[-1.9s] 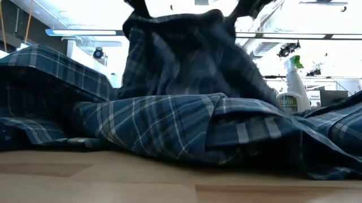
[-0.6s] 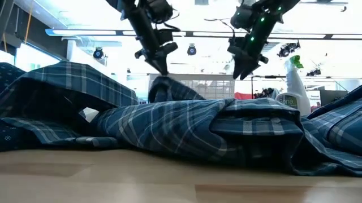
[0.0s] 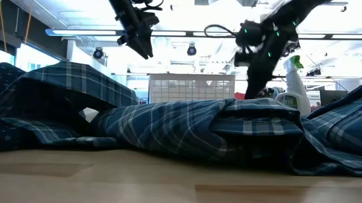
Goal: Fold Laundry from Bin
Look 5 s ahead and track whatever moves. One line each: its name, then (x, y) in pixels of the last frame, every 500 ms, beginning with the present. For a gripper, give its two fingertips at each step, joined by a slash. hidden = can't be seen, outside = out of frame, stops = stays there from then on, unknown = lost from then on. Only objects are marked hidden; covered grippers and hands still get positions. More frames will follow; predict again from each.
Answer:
blue plaid shirt: (181, 130) (181, 130) (194, 117) (193, 117) (192, 117) (196, 116) (197, 116) (197, 116) (214, 99) (172, 98) (184, 107)
robot's left gripper: (148, 58)/(152, 57) (167, 66)/(170, 64) (204, 26)/(207, 26) (219, 25)/(220, 20) (223, 28)/(222, 27) (207, 28)/(207, 28) (204, 32)/(204, 32) (201, 32)/(201, 32) outside outside outside
robot's right gripper: (245, 102)/(244, 103) (237, 111)/(237, 111) (232, 26)/(232, 26) (223, 21)/(223, 21) (212, 29)/(212, 29) (237, 23)/(238, 26) (269, 66)/(276, 81) (297, 108)/(299, 111) outside outside outside

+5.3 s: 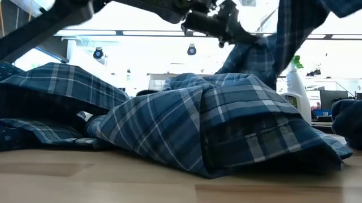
blue plaid shirt: (191, 113) (200, 114) (194, 119) (186, 124) (186, 124) (189, 116) (208, 93) (226, 70) (193, 55) (177, 59) (184, 107)
robot's left gripper: (254, 40)/(255, 39) (224, 42)/(227, 35) (165, 51)/(167, 44) (135, 94)/(143, 89) (149, 114)/(152, 113) (150, 43)/(150, 43) outside outside outside outside (142, 18)/(142, 18)
robot's right gripper: outside outside outside (295, 36)/(307, 47) (241, 98)/(249, 102) (264, 60)/(264, 60) outside outside outside outside (254, 12)/(254, 12)

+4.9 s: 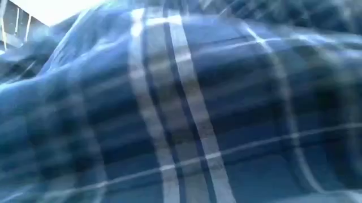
blue plaid shirt: (184, 104) (183, 117) (182, 130) (181, 142) stops
robot's left gripper: outside (138, 66)/(138, 66) (129, 91)/(129, 91) (113, 85)/(116, 87) (129, 41)/(133, 39) (148, 44)/(149, 39) (105, 95)/(104, 85) outside outside (161, 27)/(164, 16) (186, 87)/(188, 85)
robot's right gripper: outside (247, 70)/(247, 70) (247, 87)/(247, 87) (252, 71)/(259, 71) (293, 72)/(306, 77) (333, 55)/(353, 66) (214, 78)/(224, 90) (145, 134)/(146, 135) (217, 53)/(219, 56) (337, 35)/(354, 42) (274, 55)/(287, 60)

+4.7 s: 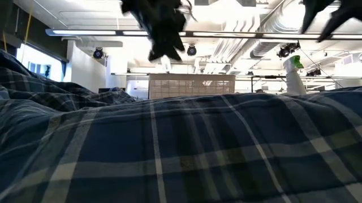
robot's left gripper: (180, 63)/(183, 56) (183, 87)/(185, 85) (180, 88)/(182, 86) (182, 79)/(183, 77) (183, 76)/(185, 74) stops
robot's right gripper: (301, 36)/(316, 43) (283, 74)/(301, 76) (307, 132)/(321, 133) (281, 85)/(282, 85) (229, 77)/(237, 86) (334, 86)/outside outside outside outside outside outside

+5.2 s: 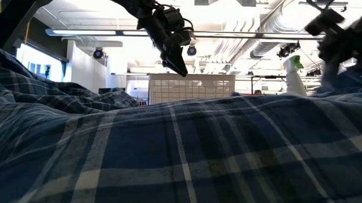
blue plaid shirt: (181, 144) (181, 144) (181, 144) (182, 144) (187, 138) (195, 134) (189, 134) (183, 139) (183, 136) stops
robot's left gripper: (185, 75)/(186, 73) (186, 74)/(187, 71) (189, 70)/(191, 68) (196, 65)/(197, 61) (199, 39)/(200, 34) (209, 24)/(212, 19) (202, 9)/(205, 3) outside outside outside outside
robot's right gripper: (319, 83)/(328, 90) (304, 37)/(305, 38) outside (333, 117)/(347, 122) outside outside outside outside outside outside outside

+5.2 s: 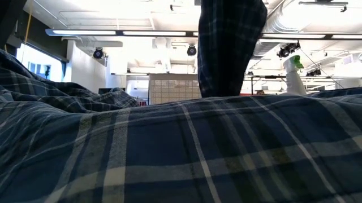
robot's left gripper: outside outside outside outside (210, 9)/(209, 9) outside outside (179, 10)/(177, 9) outside outside outside
robot's right gripper: outside outside outside outside outside (214, 18)/(231, 32) (212, 6)/(215, 13) (253, 18)/(253, 18) outside outside outside

